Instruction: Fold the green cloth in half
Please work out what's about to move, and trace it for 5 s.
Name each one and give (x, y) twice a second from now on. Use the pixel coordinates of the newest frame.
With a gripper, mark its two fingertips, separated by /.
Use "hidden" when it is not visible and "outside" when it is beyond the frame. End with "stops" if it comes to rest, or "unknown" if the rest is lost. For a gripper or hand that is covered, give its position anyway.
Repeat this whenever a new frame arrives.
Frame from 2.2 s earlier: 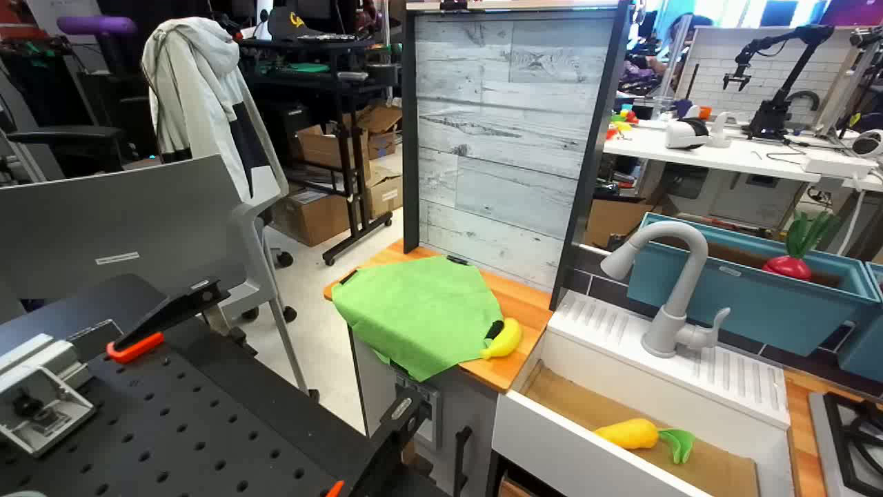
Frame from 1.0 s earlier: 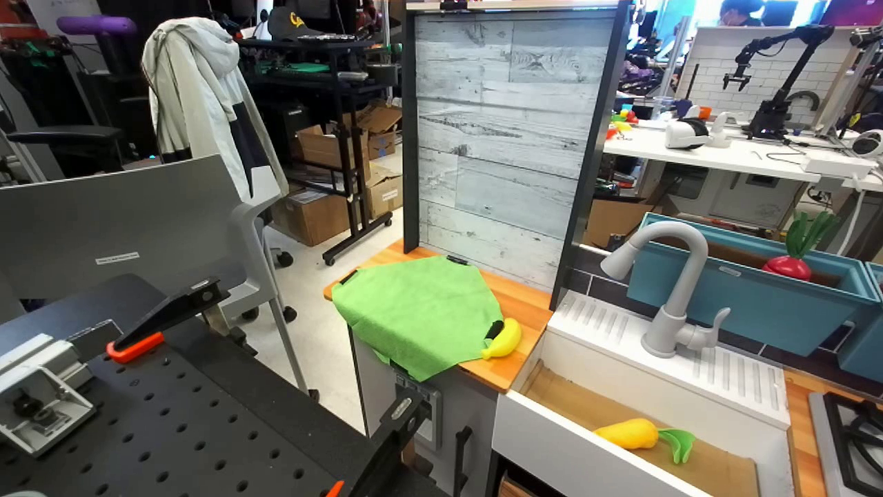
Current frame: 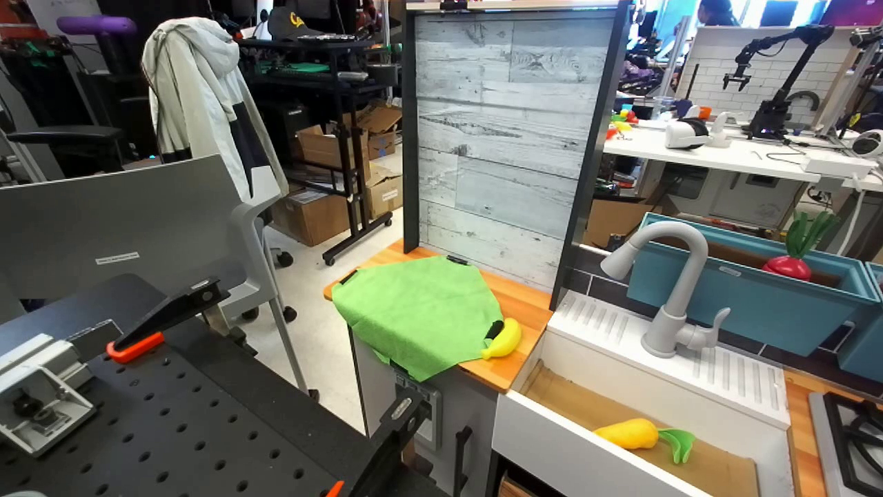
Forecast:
gripper: outside outside outside outside (393, 2)/(331, 2) (373, 89)/(324, 87) (375, 97)/(328, 95) (357, 131)/(313, 126) (354, 199)/(316, 190) (367, 244)/(332, 234) (367, 267)/(334, 259)

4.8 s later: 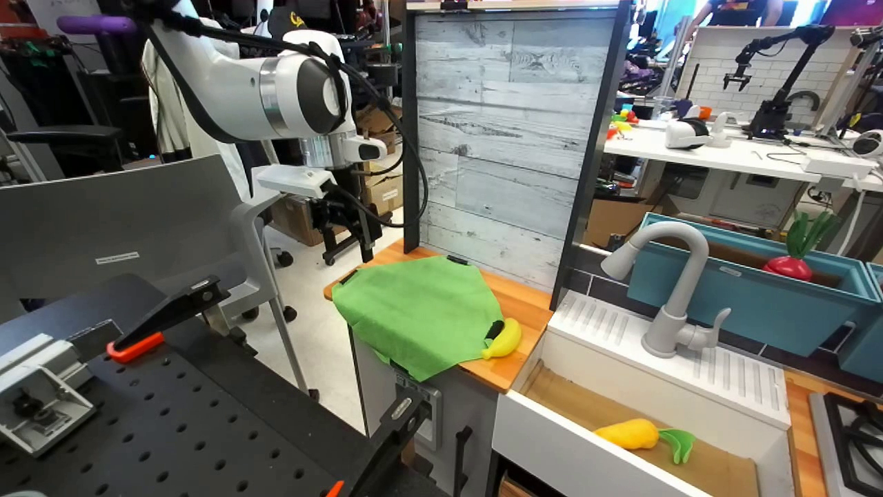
gripper: (368, 259)/(334, 250) (366, 274)/(333, 268) (367, 273)/(335, 269) (366, 280)/(349, 277) (360, 278)/(359, 278) (362, 271)/(360, 271) (370, 260)/(369, 259) (384, 265)/(383, 265) (406, 268)/(404, 268) (424, 275)/(422, 274) (435, 300)/(433, 299)

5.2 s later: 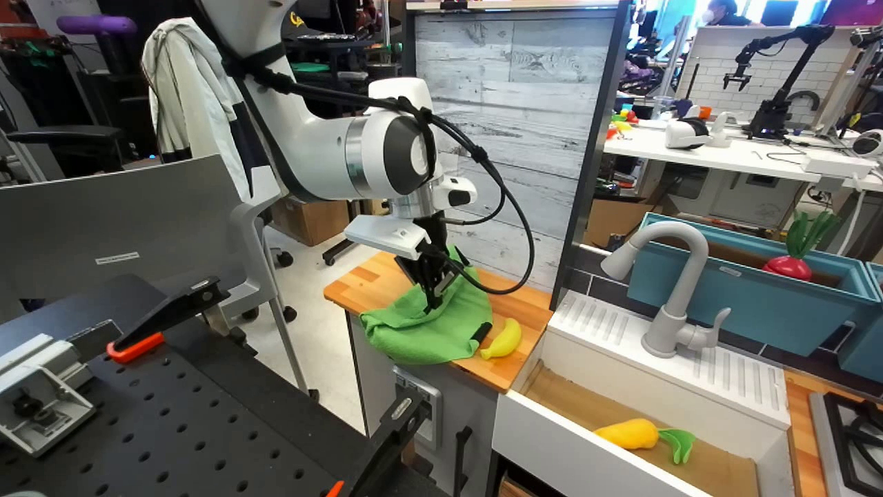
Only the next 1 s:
gripper: (437, 305)/(435, 304) (449, 311)/(428, 304) (459, 307)/(420, 295)

